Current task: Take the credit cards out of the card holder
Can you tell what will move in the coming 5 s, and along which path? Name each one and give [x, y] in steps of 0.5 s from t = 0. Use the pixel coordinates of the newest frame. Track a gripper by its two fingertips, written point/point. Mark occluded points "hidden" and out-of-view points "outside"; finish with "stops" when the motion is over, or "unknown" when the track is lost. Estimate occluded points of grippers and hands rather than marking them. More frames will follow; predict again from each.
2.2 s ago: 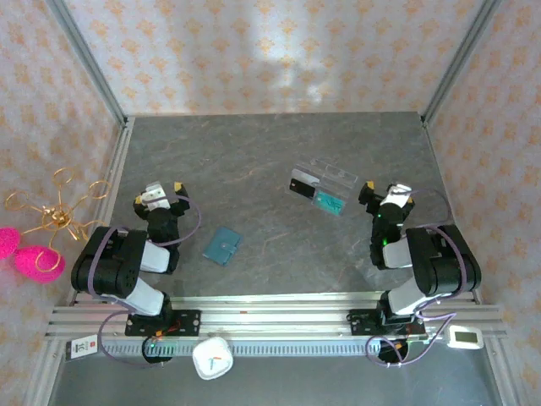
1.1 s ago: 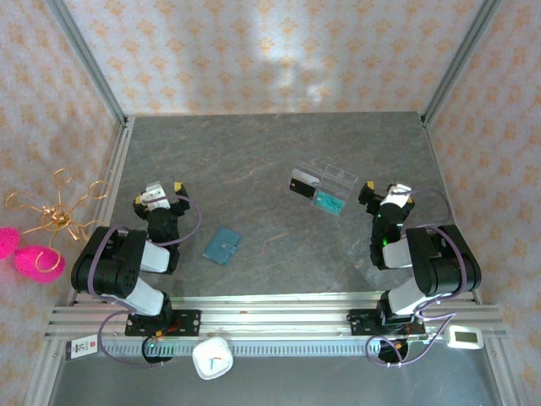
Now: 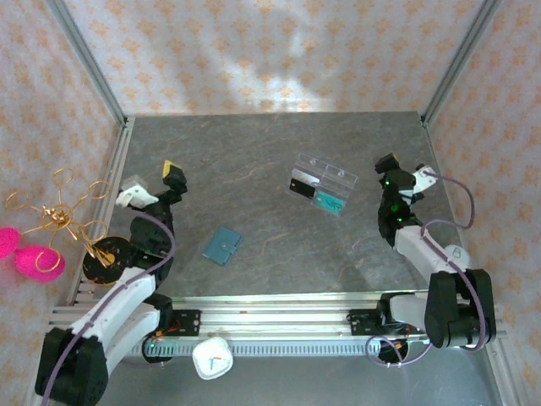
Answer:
clear acrylic card stand: [322, 185] [322, 185] [321, 184] [310, 186] [291, 191] [272, 195] stops
teal card holder wallet: [222, 245] [222, 245] [222, 245] [222, 245] [222, 245] [222, 245] [222, 245] [233, 245] [234, 245] [232, 245] [244, 249]
black credit card: [302, 188] [302, 188] [302, 188] [292, 192] [275, 199] [258, 206] stops
green credit card: [329, 202] [329, 202] [329, 201] [319, 202] [304, 205] [288, 207] stops
robot's left gripper: [138, 176]/[166, 162] [154, 178]/[169, 169] [181, 174]/[188, 171] [192, 176]/[201, 174] [201, 186]/[209, 184] [212, 207]/[222, 203] [205, 234]/[219, 228] [221, 253]/[233, 249] [219, 248]/[226, 245] [218, 252]/[221, 250] [222, 250]/[233, 245]
robot's right gripper: [394, 158]/[412, 182] [358, 173]/[374, 185] [348, 183]/[361, 191] [337, 182]/[344, 184] [306, 185]/[312, 185] [298, 193]/[312, 193] [287, 208]/[304, 207] [266, 246]/[279, 243] [241, 246]/[254, 242] [237, 250]/[248, 246] [252, 252]/[252, 252]

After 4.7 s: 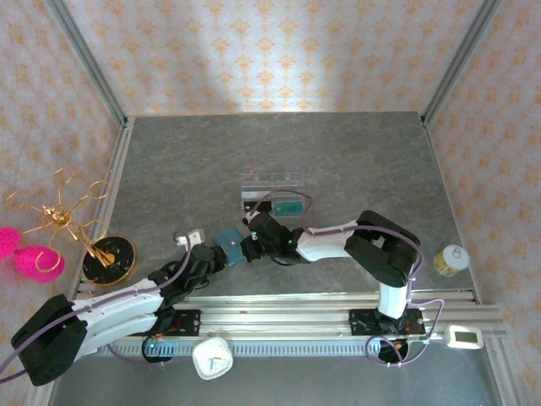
teal card holder wallet: [232, 245] [252, 252] [273, 212] [273, 213] [272, 214] [271, 214] [268, 215] [266, 215] [265, 217] [268, 228] [278, 251]
robot's left gripper: [219, 252]/[223, 250] [232, 246]/[243, 242] [262, 227]/[271, 226] [265, 217]/[268, 218] [271, 218]/[272, 218] [267, 220]/[268, 220] [263, 220]/[264, 220] [260, 223]/[261, 223] [262, 223]/[262, 223] [264, 237]/[265, 237] [261, 261]/[271, 257]
robot's right gripper: [243, 247]/[244, 247] [262, 252]/[262, 252] [286, 220]/[286, 220] [283, 217]/[283, 217] [281, 210]/[293, 209] [270, 211]/[285, 211] [286, 209]/[286, 209] [292, 213]/[308, 212] [281, 217]/[290, 217] [291, 227]/[291, 227] [298, 252]/[298, 252]

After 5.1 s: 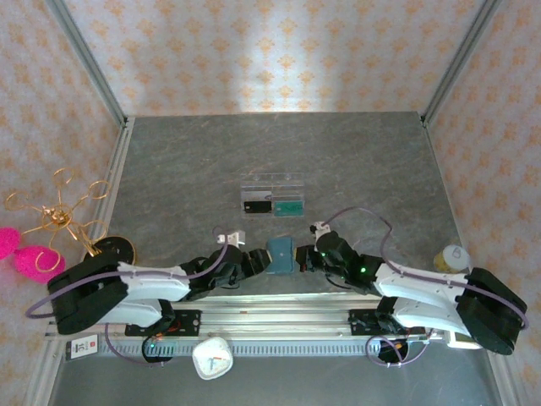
teal card holder wallet: [280, 255] [265, 247] [277, 248] [277, 248] [277, 248] [276, 249] [276, 249] [276, 250] [276, 253] stops
robot's left gripper: [258, 260]/[269, 256] [245, 237]/[259, 233] [271, 244]/[272, 244] [286, 254]/[286, 254] [280, 249]/[280, 249] [235, 234]/[247, 231] [225, 231]/[239, 228] [223, 235]/[237, 232] [245, 242]/[247, 242] [261, 252]/[261, 252] [264, 251]/[264, 251]
robot's right gripper: [297, 251]/[297, 251] [279, 237]/[279, 237] [308, 251]/[308, 251] [307, 233]/[310, 233] [291, 243]/[291, 243] [272, 238]/[287, 237] [255, 245]/[279, 240] [260, 245]/[277, 242] [267, 246]/[273, 245] [269, 247]/[275, 246] [286, 248]/[298, 248]

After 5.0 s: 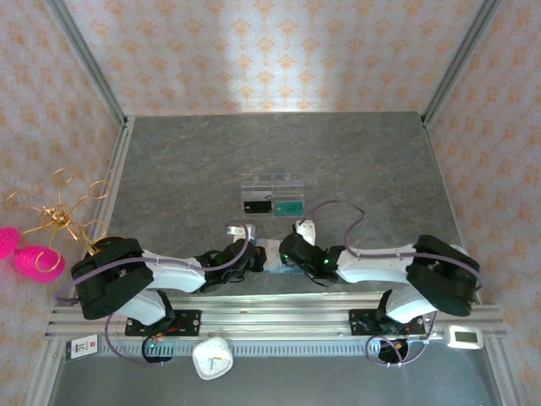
pale pink credit card: [270, 255] [270, 255] [270, 255] [272, 255] [274, 256] [276, 256] [277, 255] [279, 255] stops
robot's right gripper: [287, 248]/[298, 247] [289, 238]/[295, 238] [278, 252]/[282, 252] [276, 254]/[278, 254] [282, 256]/[282, 256] [285, 257]/[285, 257] [281, 254]/[284, 255] [286, 255]/[286, 255] [290, 257]/[290, 257] [288, 257]/[288, 257] [292, 259]/[292, 259]

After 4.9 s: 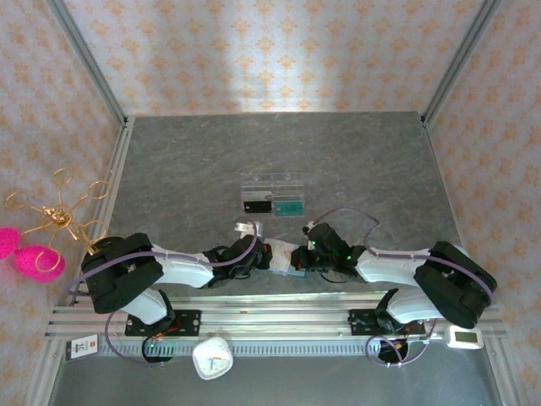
pale pink credit card: [281, 256] [283, 257] [283, 257] [283, 256] [287, 255] [297, 246] [289, 234] [282, 232] [275, 231] [275, 214] [285, 187]
robot's left gripper: [270, 249]/[270, 249] [272, 246]/[272, 246] [274, 249]/[274, 249] [276, 248]/[276, 248] [274, 250]/[274, 250] [267, 251]/[269, 252] [260, 236]/[269, 237] [265, 236]/[271, 239] [269, 238]/[270, 239] [274, 224]/[274, 224] [276, 194]/[276, 194]
robot's right gripper: [292, 259]/[292, 259] [292, 259]/[292, 259] [291, 258]/[291, 258] [286, 254]/[291, 255] [293, 255]/[293, 255] [307, 249]/[307, 249] [296, 235]/[296, 235] [287, 237]/[287, 237] [284, 229]/[284, 229] [303, 216]/[309, 216] [323, 212]/[328, 213]

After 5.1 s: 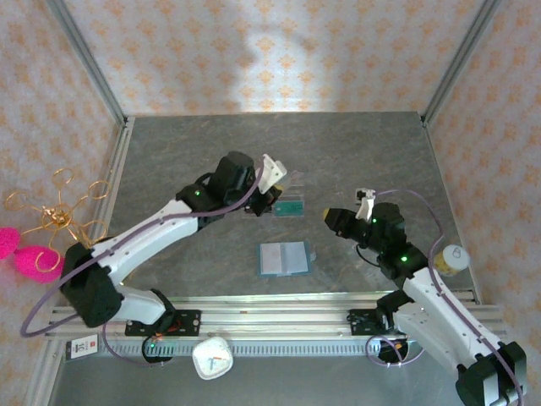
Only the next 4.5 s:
pale pink credit card: [287, 182] [288, 172] [288, 170] [287, 169] [287, 169] [287, 171] [287, 172] stops
robot's left gripper: [280, 188]/[280, 188] [290, 176]/[290, 176] [285, 177]/[285, 177] [284, 174]/[284, 174] [285, 165]/[285, 165] [281, 174]/[281, 174] [281, 170]/[281, 170] [279, 175]/[279, 175] [279, 166]/[281, 175] [284, 135]/[289, 145]
robot's right gripper: [325, 212]/[329, 213] [329, 216]/[333, 218] [327, 219]/[332, 221] [327, 220]/[331, 221] [327, 220]/[332, 222] [329, 220]/[333, 222] [329, 218]/[334, 220] [329, 218]/[334, 220] [329, 218]/[334, 220] [318, 220]/[327, 223]

